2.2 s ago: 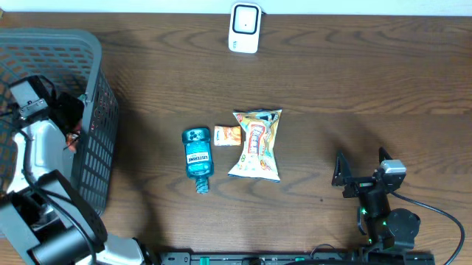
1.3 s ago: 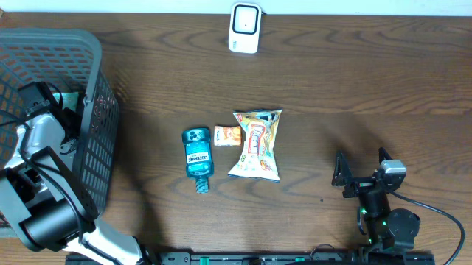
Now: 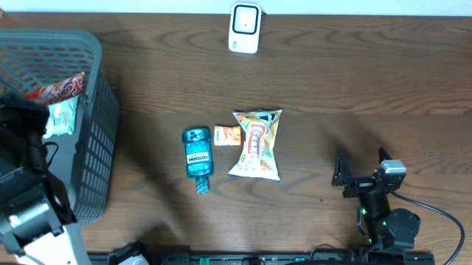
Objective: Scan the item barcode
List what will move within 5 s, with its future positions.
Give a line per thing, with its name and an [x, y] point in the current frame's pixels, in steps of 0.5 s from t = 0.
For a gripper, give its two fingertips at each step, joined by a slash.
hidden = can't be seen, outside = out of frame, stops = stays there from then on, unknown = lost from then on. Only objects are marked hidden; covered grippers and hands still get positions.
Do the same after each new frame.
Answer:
red candy bar: [54, 90] [124, 79] [197, 120] [269, 161] [313, 185] stops
robot's left gripper: [13, 95]/[13, 94] [94, 66]/[94, 66] [229, 90]/[230, 90] [293, 134]/[294, 134] [280, 150]/[306, 154] [262, 162]/[291, 167] [259, 160]/[289, 168] [239, 105]/[278, 119] [67, 52]/[114, 31] [11, 111]/[37, 79] [32, 109]/[68, 96]

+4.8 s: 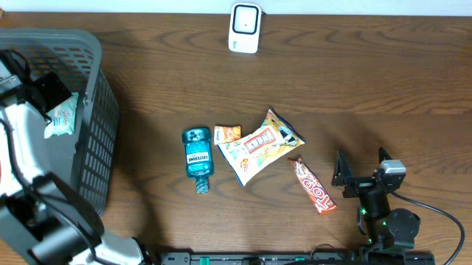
light teal packet: [62, 114] [62, 114] [61, 116] [59, 119] [59, 119] [60, 119] [43, 97] [60, 40] [267, 85] [315, 126] [311, 137]
robot's left gripper: [24, 109]/[58, 89] [43, 115]/[79, 108] [57, 116]/[70, 113] outside/[10, 56] [19, 105]/[50, 80] [47, 132]/[76, 112] [58, 125]/[65, 120] [26, 45]/[33, 38] [292, 93]/[301, 95] [315, 136]/[323, 136] [307, 143]/[317, 143]

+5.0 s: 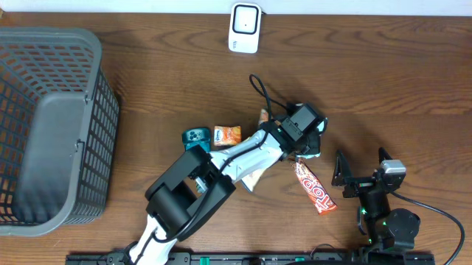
robot's left gripper: [307, 143]/[317, 143] [294, 146]/[326, 145] [266, 142]/[300, 149] [234, 69]/[278, 77] [159, 4]/[210, 19] [172, 45]/[210, 77] [139, 90]/[188, 119] [80, 128]/[147, 146] [25, 152]/[113, 163] outside/[79, 160] outside/[56, 264]

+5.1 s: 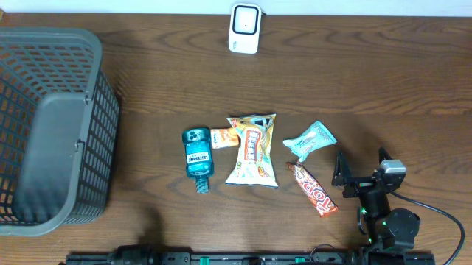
robot's left gripper: outside/[57, 262] outside outside outside/[56, 243] [29, 174]/[91, 166] [55, 157]/[108, 148] [80, 150]/[129, 145] [102, 148]/[145, 146] [109, 154]/[149, 151] [114, 162]/[153, 158] [130, 199]/[165, 192]
robot's right gripper: [340, 151]/[378, 149] [340, 151]/[378, 149] [340, 151]/[378, 149] [340, 151]/[378, 149] [341, 149]/[373, 151] [330, 154]/[353, 152] [326, 156]/[348, 153] [323, 158]/[345, 154] [324, 143]/[349, 146] [307, 126]/[333, 133] [302, 136]/[330, 144]

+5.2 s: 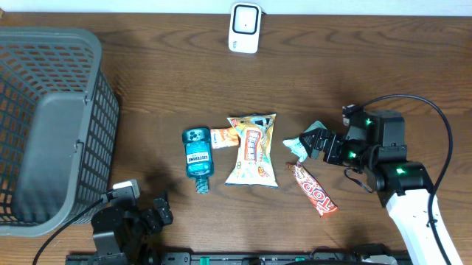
yellow and white snack bag: [252, 150] [252, 150] [252, 150] [252, 151] [251, 153] [265, 160] [273, 167] [274, 170] [273, 169] [269, 164] [253, 154]
robot's right gripper: [301, 136]/[330, 143] [270, 137]/[299, 138] [230, 135]/[258, 132] [235, 135]/[242, 134] [249, 144]/[249, 144] [277, 146]/[277, 146] [275, 165]/[276, 165] [269, 165]/[273, 165] [239, 162]/[271, 154] [266, 178]/[274, 175] [240, 169]/[240, 169]

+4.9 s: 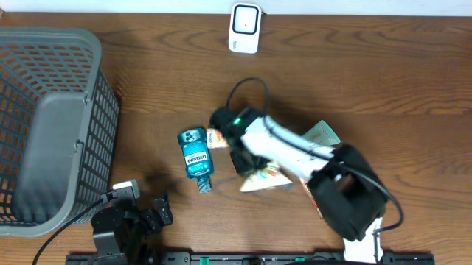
yellow and white snack bag: [263, 156] [217, 144] [229, 144] [230, 147] [231, 146] [237, 137] [243, 129] [246, 124] [238, 131] [234, 123] [239, 111]
robot's right gripper: [251, 168]/[251, 168] [219, 162]/[219, 162] [226, 143]/[226, 143] [226, 142]/[226, 143] [226, 142]/[226, 143] [229, 146]/[229, 146] [233, 137]/[233, 137] [248, 142]/[248, 142] [235, 140]/[235, 140] [235, 135]/[235, 135] [243, 123]/[243, 123]

